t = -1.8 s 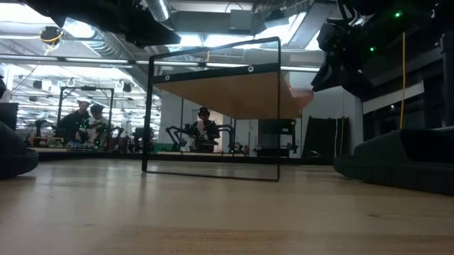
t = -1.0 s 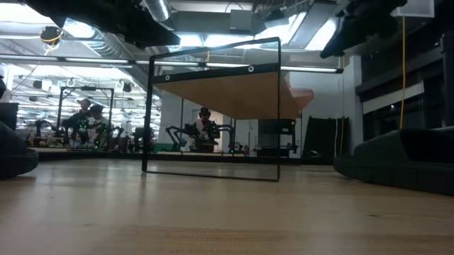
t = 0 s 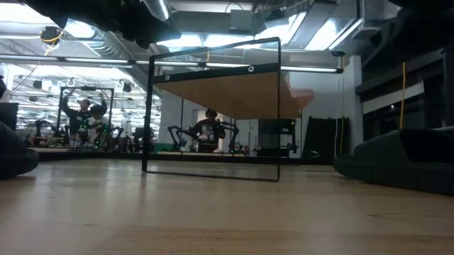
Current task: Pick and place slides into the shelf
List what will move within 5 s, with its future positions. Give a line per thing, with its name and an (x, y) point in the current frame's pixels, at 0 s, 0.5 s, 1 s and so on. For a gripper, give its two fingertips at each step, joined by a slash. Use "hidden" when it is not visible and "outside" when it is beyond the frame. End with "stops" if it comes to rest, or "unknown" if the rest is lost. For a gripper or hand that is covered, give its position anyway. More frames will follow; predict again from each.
black slide sandal: (407, 161) (407, 161) (407, 161) (407, 161) (407, 161) (408, 159) (411, 148) (403, 113) (377, 62) (346, 38) (314, 18)
robot's left gripper: (179, 37)/(179, 37) (179, 37)/(179, 37) (179, 37)/(179, 37) (179, 38)/(179, 38) (177, 41)/(177, 41) (172, 37)/(172, 37) (171, 37)/(171, 37) (171, 37)/(171, 37) (171, 38)/(171, 38) (170, 41)/(170, 41) (169, 42)/(169, 42)
robot's right gripper: (367, 69)/(366, 69) (387, 65)/(387, 65) (443, 97)/(442, 97) (451, 123)/(440, 120) (449, 139)/(432, 131) (428, 151)/(417, 141) (417, 145)/(416, 144) (403, 88)/(402, 87) (357, 41)/(357, 40) (326, 27)/(326, 26) (303, 1)/(303, 0)

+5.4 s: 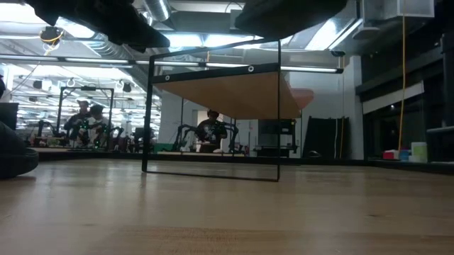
black slide sandal: (289, 11) (295, 18) (295, 22) (273, 12) (261, 21) (257, 41) (253, 52) (252, 54) (251, 55) (252, 56) (254, 58)
robot's right gripper: outside outside (286, 16)/(286, 15) outside (253, 13)/(252, 12) (245, 38)/(244, 38) (238, 46)/(238, 46) (239, 48)/(239, 48) (236, 45)/(236, 45) (239, 50)/(238, 49) (241, 53)/(240, 52)

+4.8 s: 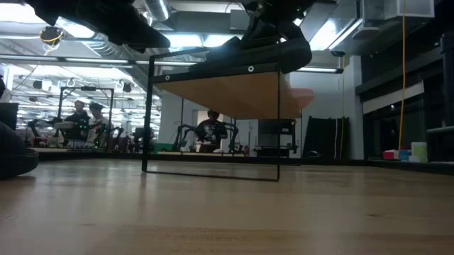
black slide sandal: (253, 57) (256, 61) (260, 66) (260, 70) (259, 71) (259, 72) stops
robot's right gripper: (239, 50)/(238, 50) (242, 54)/(240, 51) (241, 56)/(239, 53) (240, 70)/(237, 68) (241, 71)/(239, 69) (243, 73)/(241, 71) (244, 75)/(242, 72) (247, 77)/(241, 71) (250, 75)/(244, 69) (257, 54)/(251, 48) (267, 28)/(265, 23)

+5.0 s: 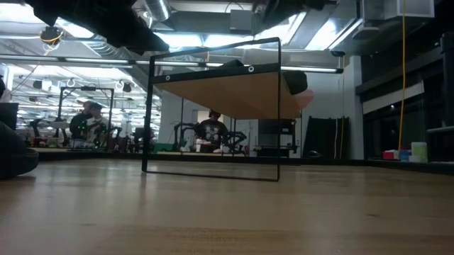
robot's left gripper: (167, 48)/(167, 48) (162, 48)/(162, 48) (117, 55)/(117, 55) (63, 61)/(63, 61) (18, 84)/(18, 84) (8, 110)/(8, 110) (2, 112)/(2, 112) (15, 118)/(9, 113) (5, 116)/outside (11, 111)/outside outside
robot's right gripper: (267, 28)/(265, 23) (290, 16)/(290, 16) (316, 45)/(316, 44) (314, 53)/(314, 53) (307, 47)/(307, 47) (293, 34)/(293, 34) (286, 26)/(286, 26) stops

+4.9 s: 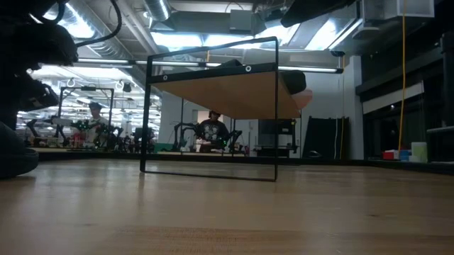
black slide sandal: (10, 154) (9, 152) (3, 153) hidden hidden hidden hidden hidden hidden (82, 129) (132, 50)
robot's left gripper: (2, 119)/outside outside outside outside outside outside outside outside outside (42, 65)/(42, 65) (78, 16)/(78, 16)
robot's right gripper: (285, 24)/(285, 25) (284, 24)/(285, 24) (284, 24)/(285, 24) (284, 24)/(285, 24) (284, 24)/(285, 24) (284, 24)/(285, 24) (284, 24)/(285, 24) (284, 24)/(285, 25) (287, 28)/(288, 28) (297, 34)/(297, 34) (328, 58)/(328, 58)

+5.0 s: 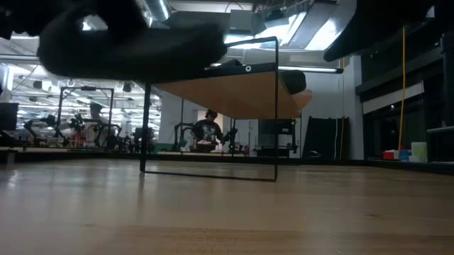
black slide sandal: (132, 50) hidden (191, 7) (199, 28) (204, 35) (208, 41) (212, 47) (215, 47) (215, 51) (221, 52) (227, 54)
robot's left gripper: (78, 16)/(78, 16) outside outside outside (174, 10)/(174, 10) (177, 11)/(177, 11) (181, 20)/(181, 20) (184, 23)/(184, 23) (183, 24)/(183, 23) (187, 37)/(187, 37) (190, 35)/(190, 32)
robot's right gripper: (328, 58)/(328, 58) (327, 71)/(327, 71) (325, 68)/(325, 68) (323, 66)/(323, 66) stops

